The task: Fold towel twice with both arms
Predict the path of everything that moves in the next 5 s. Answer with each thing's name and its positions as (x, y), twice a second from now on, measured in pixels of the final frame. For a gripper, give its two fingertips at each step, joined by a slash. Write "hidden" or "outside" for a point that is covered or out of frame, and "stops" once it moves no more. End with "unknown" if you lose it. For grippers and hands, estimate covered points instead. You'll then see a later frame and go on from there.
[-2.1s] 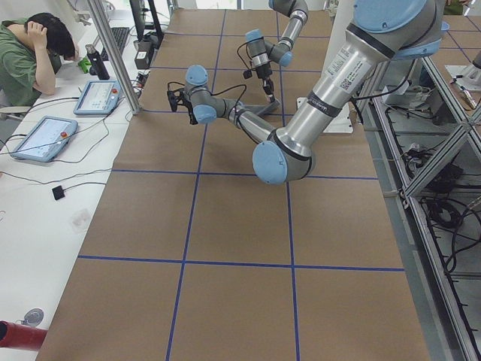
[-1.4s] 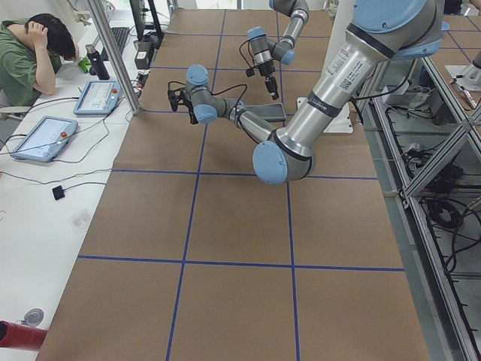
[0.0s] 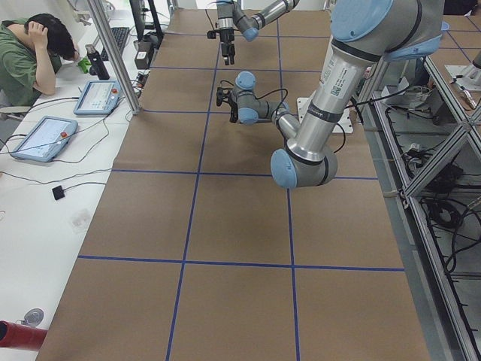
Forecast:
grey towel: (262, 114) (262, 114) (262, 114) (262, 113) (262, 113) (262, 113) (259, 112) (251, 111) (234, 109) (223, 109) (220, 110)
robot's left gripper: (231, 120)/(231, 105) (236, 123)/(238, 109) (239, 123)/(240, 112) (241, 124)/(242, 115) (242, 121)/(243, 117) (243, 117)/(243, 116) (241, 109)/(241, 108) (230, 104)/(230, 103) (213, 104)/(213, 104) (202, 106)/(202, 106) (200, 106)/(200, 97)

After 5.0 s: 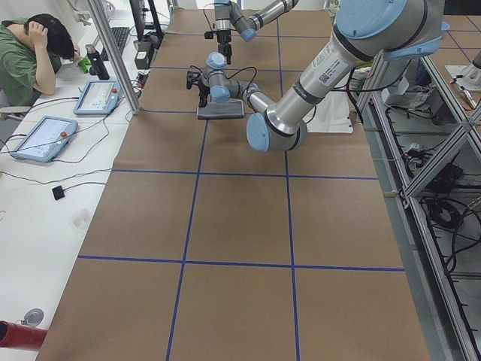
robot's left gripper: (200, 106)/(201, 98) (206, 100)/(205, 86) (219, 105)/(212, 90) (236, 111)/(227, 98) (241, 115)/(232, 102) (243, 116)/(235, 104) (245, 117)/(238, 106) (244, 117)/(239, 108) (244, 116)/(239, 108) (241, 112)/(240, 111) (240, 108)/(240, 108)

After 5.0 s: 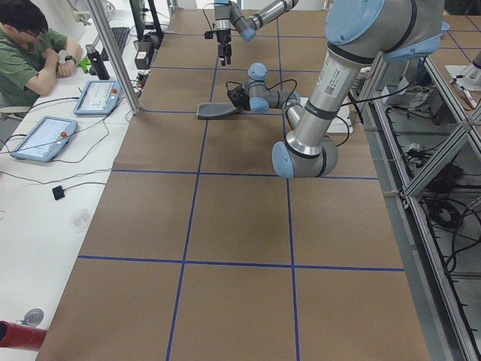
grey towel: (219, 110) (219, 110) (219, 111) (217, 111) (214, 111) (211, 111) (209, 111) stops
robot's left gripper: (240, 108)/(240, 108) (241, 110)/(241, 110) (240, 108)/(240, 107) (228, 107)/(228, 107) (221, 105)/(221, 105) (214, 102)/(214, 101) (209, 97)/(209, 97) (202, 102)/(202, 102) (200, 102)/(200, 102) (199, 104)/(198, 103) (201, 107)/(194, 99)

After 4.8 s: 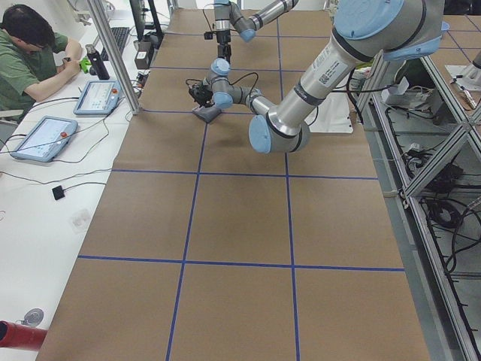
robot's left gripper: (200, 106)/(196, 102) (201, 105)/(189, 93) (192, 103)/(179, 91) (182, 117)/(170, 103) (178, 130)/(167, 115) (175, 133)/(164, 118) stops
robot's right gripper: (223, 67)/(228, 66) (223, 67)/(228, 66) (222, 67)/(227, 66) (220, 70)/(224, 69) (221, 83)/(224, 82) (217, 101)/(217, 100) (211, 109)/(211, 109) (208, 115)/(208, 115) (207, 117)/(207, 117) (206, 117)/(206, 117) (199, 111)/(199, 111)

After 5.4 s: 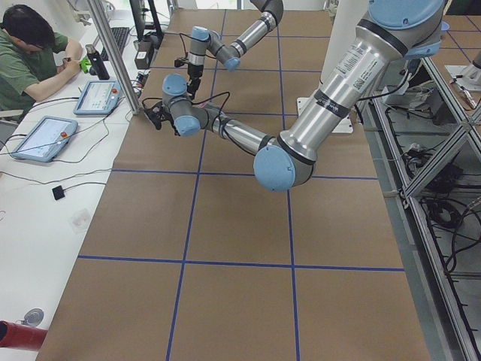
robot's left gripper: (176, 134)/(165, 119) (167, 137)/(158, 119) (156, 173)/(155, 151) (156, 182)/(156, 160) stops
robot's right gripper: (191, 101)/(192, 100) (186, 74)/(192, 71) (192, 53)/(195, 48) (197, 62)/(198, 58) (198, 84)/(198, 79) (201, 96)/(200, 92) (203, 100)/(202, 97) (203, 102)/(202, 98) (204, 103)/(203, 100) stops

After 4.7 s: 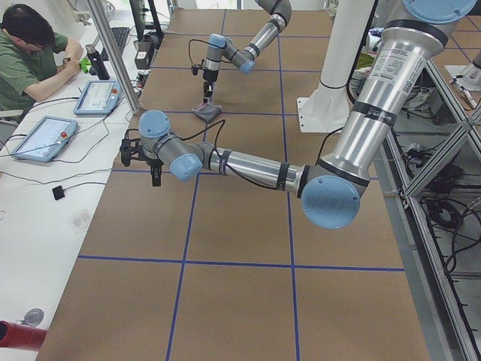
robot's right gripper: (205, 103)/(205, 103) (203, 101)/(203, 101) (200, 98)/(200, 98) (201, 99)/(200, 96) (200, 98)/(199, 93) (203, 102)/(202, 100) (206, 107)/(206, 107) (203, 110)/(203, 110) (202, 115)/(202, 115) (206, 119)/(206, 119) (200, 113)/(200, 113)

